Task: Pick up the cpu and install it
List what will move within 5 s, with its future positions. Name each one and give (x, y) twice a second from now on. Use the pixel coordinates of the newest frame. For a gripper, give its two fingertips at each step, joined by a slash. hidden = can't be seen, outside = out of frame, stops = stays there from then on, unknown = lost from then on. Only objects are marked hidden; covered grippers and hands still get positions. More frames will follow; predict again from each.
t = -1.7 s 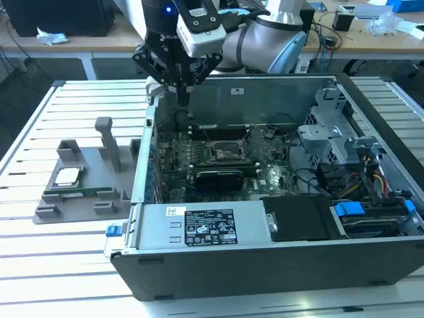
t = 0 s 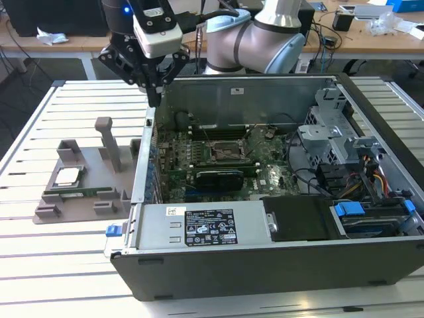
gripper: (159, 104)/(159, 104) (147, 105)/(147, 105) (138, 105)/(138, 105) (129, 105)/(129, 105) (122, 105)/(122, 105) (115, 105)/(115, 105) (106, 105)/(106, 105) (96, 106)/(95, 106) (80, 106)/(80, 106) (69, 106)/(69, 106) (59, 106)/(58, 106)

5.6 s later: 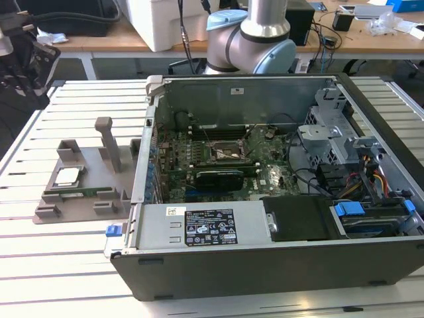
gripper: (45, 107)/(44, 107) (34, 107)/(34, 107) (20, 107)/(20, 107) (14, 107)/(14, 107) (14, 107)/(13, 107) (14, 107)/(13, 107) (17, 108)/(9, 107) (26, 106)/outside (29, 105)/outside stops

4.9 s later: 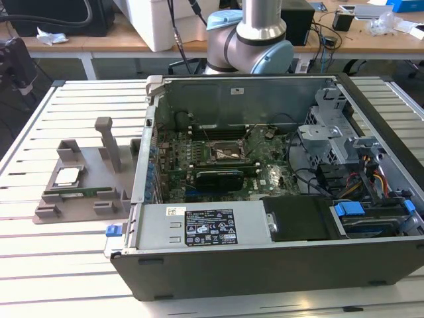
gripper: (31, 106)/outside (32, 108)/outside (33, 110)/outside (34, 111)/outside (36, 113)/outside (37, 115)/outside (38, 117)/(0, 117) (40, 120)/(2, 119) (41, 121)/(4, 121) (42, 123)/(5, 123) (43, 125)/(6, 124)

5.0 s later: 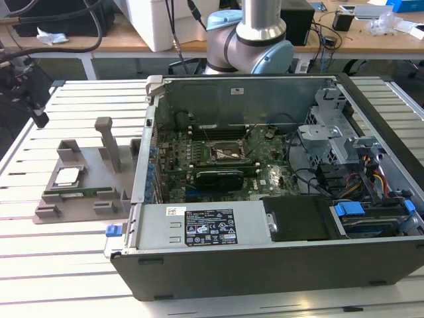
gripper: (43, 125)/(6, 124) (44, 126)/(7, 126) (45, 128)/(8, 128) (46, 129)/(10, 129) (47, 131)/(11, 131) (48, 132)/(12, 132) (49, 134)/(13, 134) (50, 136)/(14, 135) (52, 137)/(17, 137) (58, 139)/(23, 138) (66, 143)/(31, 142)

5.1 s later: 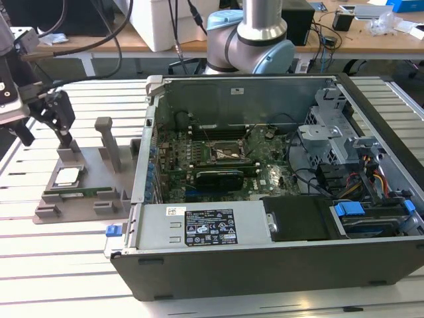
gripper: (67, 143)/(32, 143) (69, 148)/(35, 149) (71, 151)/(36, 152) (73, 154)/(39, 156) (74, 156)/(40, 158) (75, 158)/(41, 159) (75, 160)/(42, 161) (76, 161)/(43, 163) (77, 163)/(44, 164) (78, 164)/(45, 166) (79, 166)/(46, 168)

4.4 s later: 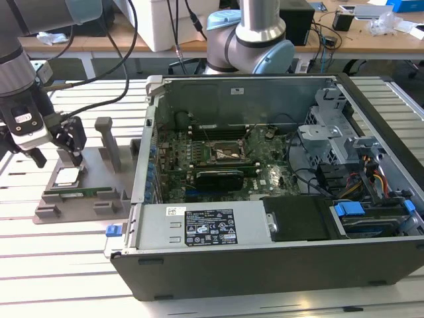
gripper: (77, 164)/(45, 166) (78, 166)/(46, 167) (80, 169)/(48, 171) (82, 172)/(50, 174) (81, 174)/(50, 175) (83, 173)/(53, 174) (82, 174)/(52, 176) (82, 177)/(53, 179) stops

